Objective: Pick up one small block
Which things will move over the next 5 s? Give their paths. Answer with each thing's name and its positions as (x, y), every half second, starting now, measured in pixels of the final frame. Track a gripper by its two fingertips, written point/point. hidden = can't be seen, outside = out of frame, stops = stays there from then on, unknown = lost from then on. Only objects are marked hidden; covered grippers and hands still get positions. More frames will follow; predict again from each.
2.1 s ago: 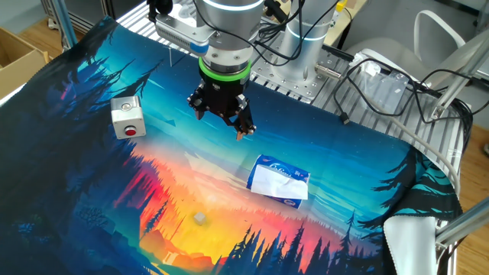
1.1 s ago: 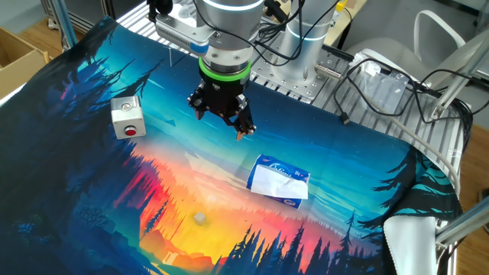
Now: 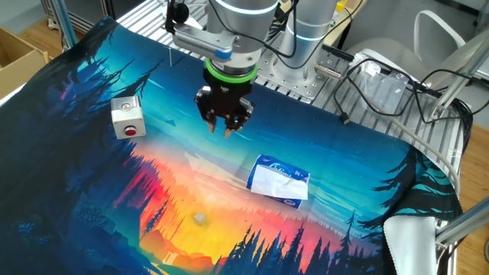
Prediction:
gripper: (225, 133)/(214, 129) (220, 132)/(220, 132) (218, 139)/(218, 139) (217, 152)/(217, 152) (214, 173)/(214, 173) (204, 188)/(204, 188) stops

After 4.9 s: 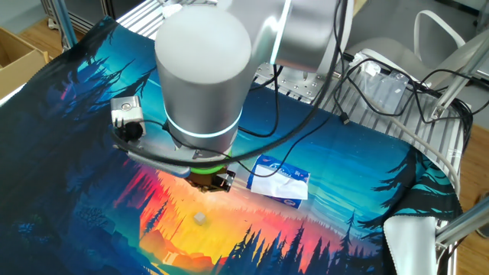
gripper: (204, 188)/(204, 188) (204, 187)/(204, 187) (204, 187)/(204, 187) (204, 188)/(204, 188) (205, 188)/(205, 188) (206, 196)/(206, 196) (205, 210)/(205, 210) (201, 218)/(201, 218) (196, 217)/(196, 217) (200, 209)/(200, 209) (200, 211)/(200, 211)

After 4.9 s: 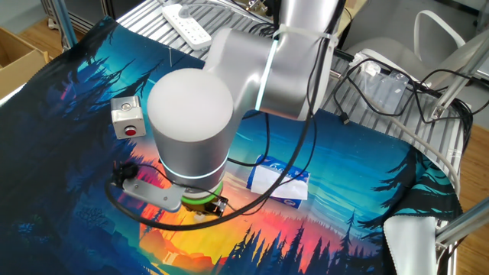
gripper: (200, 211)/(200, 211) (200, 210)/(200, 210) (205, 214)/(194, 206) (212, 223)/(188, 202) (215, 221)/(192, 200) (214, 223)/(192, 201) (213, 224)/(193, 201) (211, 224)/(195, 207) (210, 225)/(194, 208) (208, 225)/(194, 210) (204, 222)/(196, 215)

